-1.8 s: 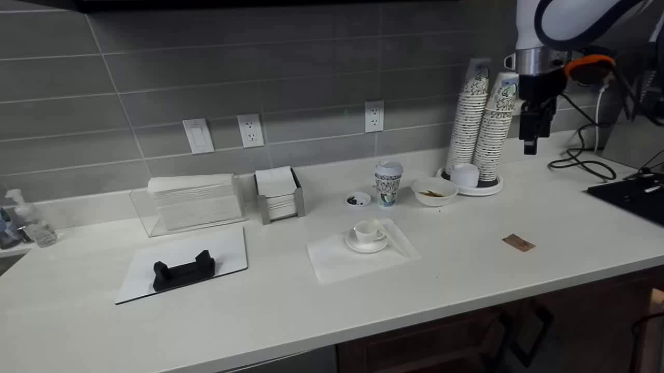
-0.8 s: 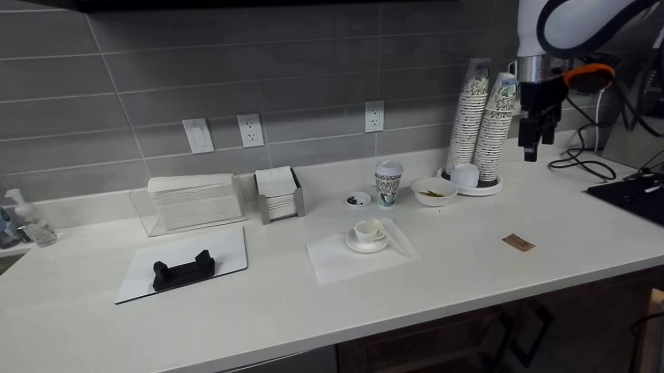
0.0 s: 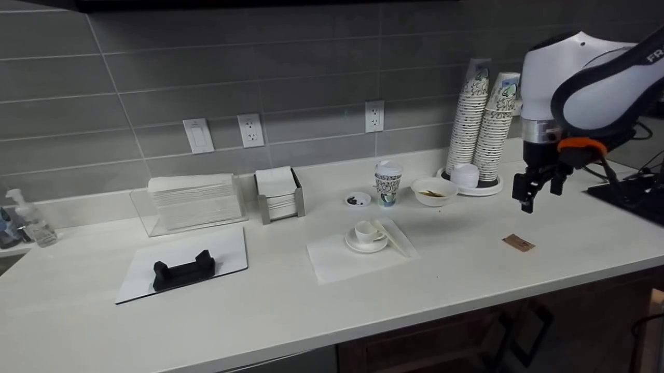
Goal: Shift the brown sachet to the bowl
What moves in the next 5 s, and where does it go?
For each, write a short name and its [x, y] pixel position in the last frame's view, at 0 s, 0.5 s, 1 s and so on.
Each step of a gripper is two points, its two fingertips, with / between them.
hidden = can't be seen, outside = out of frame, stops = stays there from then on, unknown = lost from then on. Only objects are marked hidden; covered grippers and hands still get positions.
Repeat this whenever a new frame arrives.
gripper: [554, 193]/[527, 210] [551, 208]/[522, 227] [552, 211]/[523, 230] [548, 217]/[519, 237] [532, 232]/[506, 250] [525, 239]/[501, 256] [523, 241]/[501, 257] [518, 245]/[506, 255] stops

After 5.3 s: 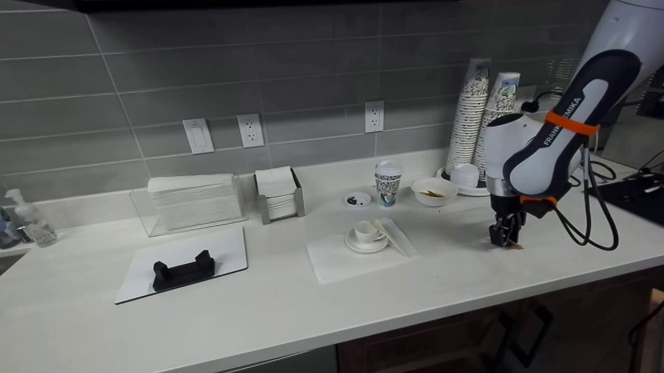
brown sachet: [511, 242] [512, 242] [513, 242] [513, 242] [506, 233] [489, 207] [470, 185] hidden hidden hidden [435, 185]
gripper: [513, 242]/[506, 248] [512, 242]/[506, 247] [512, 243]/[508, 248] [511, 244]/[509, 247] [504, 235]/[503, 237] [487, 207]/[486, 208] [466, 182]/[464, 183] [451, 172]/[449, 172] [443, 175]/[441, 175] [442, 175]/[440, 175] [449, 174]/[433, 175]

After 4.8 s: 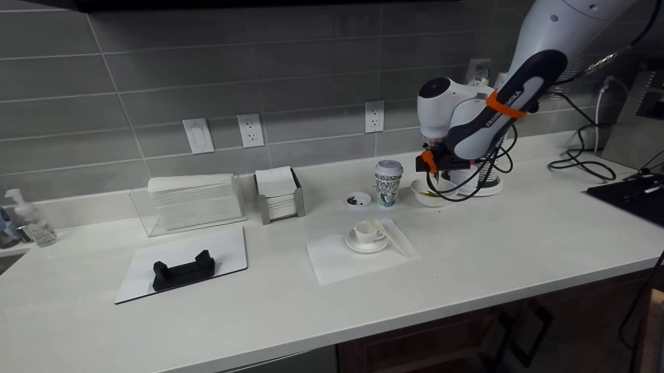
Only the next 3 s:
brown sachet: [434, 180] [437, 192] stops
gripper: [446, 175]/[436, 176] [455, 173]/[430, 174] [464, 174]/[435, 175] [494, 176]/[461, 181] [527, 178]/[490, 188] [539, 179]/[503, 188] [548, 173]/[512, 180]

